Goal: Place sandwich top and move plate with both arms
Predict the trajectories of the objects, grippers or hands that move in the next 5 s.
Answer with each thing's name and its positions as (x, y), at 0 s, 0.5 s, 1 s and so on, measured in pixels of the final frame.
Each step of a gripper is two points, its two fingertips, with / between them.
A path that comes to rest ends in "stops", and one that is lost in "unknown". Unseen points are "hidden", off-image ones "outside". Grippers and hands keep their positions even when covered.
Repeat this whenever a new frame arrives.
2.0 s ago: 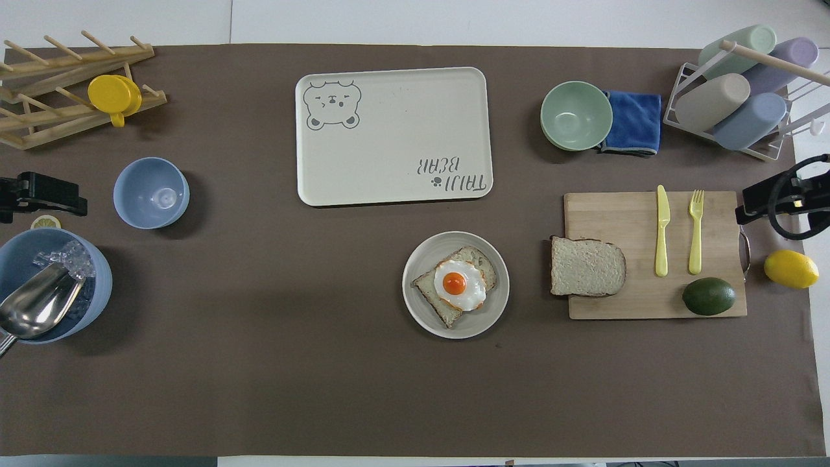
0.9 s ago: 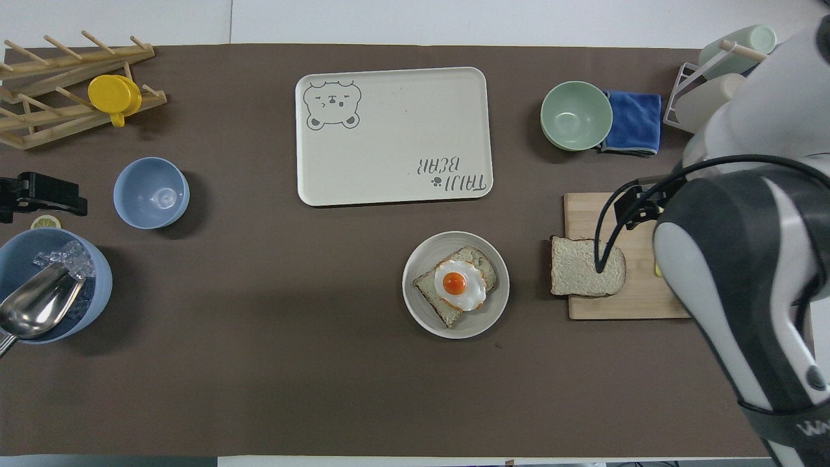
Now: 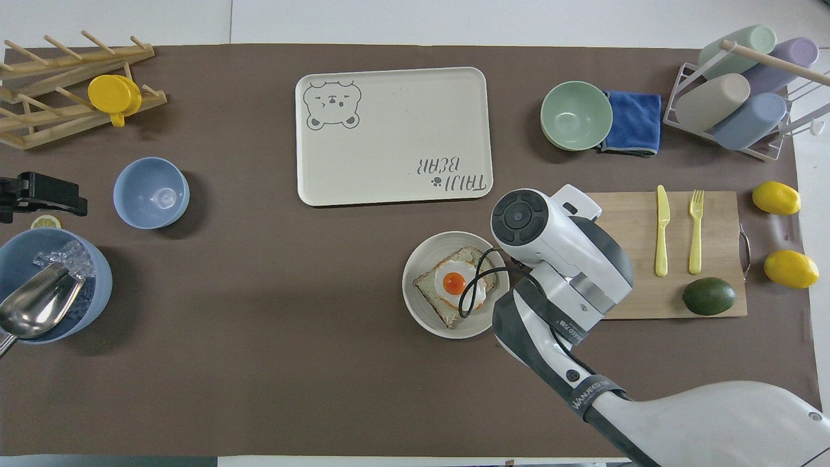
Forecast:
plain bread slice: hidden (587, 267) (587, 267) hidden hidden hidden (471, 271) (463, 274) hidden (463, 274) (463, 274)
robot's left gripper: (76, 205)/(6, 213) (76, 205)/(6, 213) (76, 205)/(6, 213) (76, 205)/(6, 213) (77, 205)/(7, 213) (76, 205)/(6, 213) (73, 205)/(2, 214) (70, 206)/outside (96, 214)/(33, 225) (249, 231)/(195, 242) (378, 256)/(330, 263)
robot's right gripper: (589, 253)/(541, 256) (589, 260)/(542, 263) (588, 261)/(559, 264) (582, 255)/(575, 256) (508, 260)/(504, 261) (497, 266)/(493, 267) (482, 274)/(478, 275) (473, 265)/(459, 267) (466, 260)/(419, 265) (518, 231)/(459, 229) (713, 241)/(641, 232)

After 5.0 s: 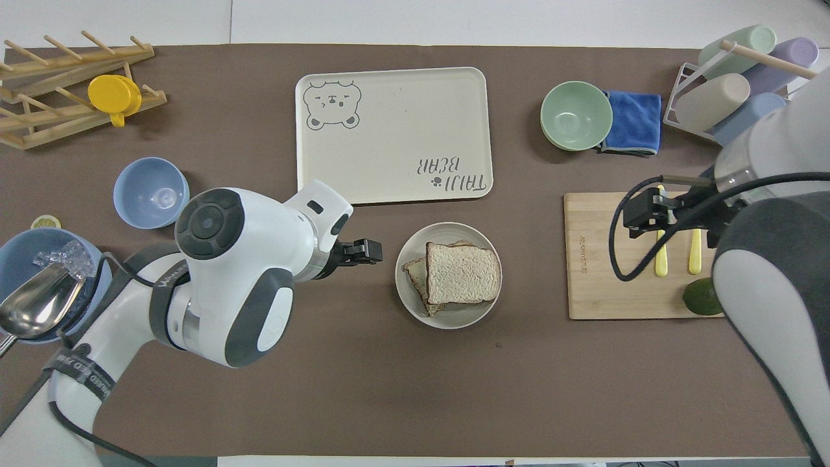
plain bread slice: (463, 274) (463, 274) (463, 274) (463, 274) (463, 273) (458, 264) (423, 209) (373, 131) (387, 111) (399, 117) (407, 127)
round white plate: (449, 275) (449, 275) (449, 275) (449, 275) (449, 275) (445, 266) (411, 214) (363, 141) (378, 121) (391, 125) (398, 136)
bread slice with egg topping: (445, 276) (445, 276) (445, 276) (445, 276) (445, 276) (441, 268) (406, 219) (356, 148) (374, 127) (388, 132) (394, 141)
robot's left gripper: (371, 254)/(323, 261) (402, 259)/(357, 262) (405, 265)/(375, 266) (405, 269)/(381, 270) (401, 271)/(395, 271) (400, 271)/(398, 271) (358, 219)/(356, 220) (301, 151)/(299, 152) (327, 133)/(326, 134) (349, 144)/(347, 145) (355, 135)/(326, 148)
robot's right gripper: (699, 237)/(627, 228) (755, 244)/(684, 240) (743, 244)/(675, 244) (749, 246)/(682, 245) (773, 238)/(705, 237) (805, 231)/(735, 228) (810, 228)/(740, 224) (812, 230)/(742, 225) stops

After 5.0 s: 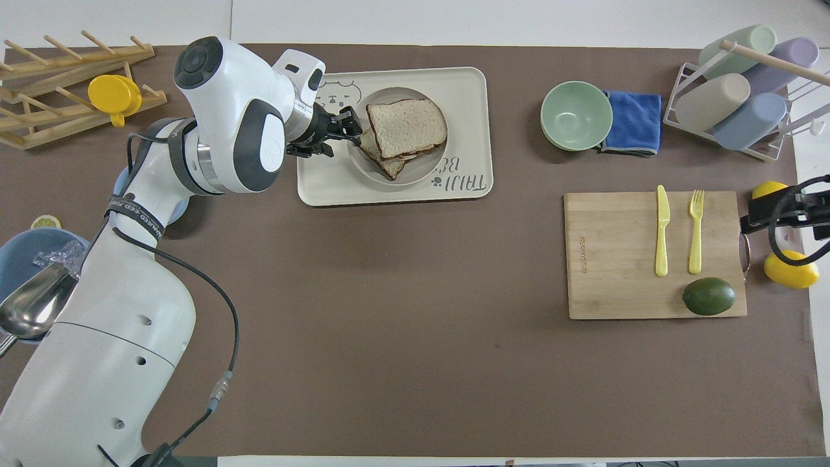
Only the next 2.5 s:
robot's left gripper: (354, 135)/(324, 148) (269, 113)/(225, 135) (167, 145)/(110, 164) (83, 214)/(9, 226) (70, 237)/outside (102, 211)/(33, 221)

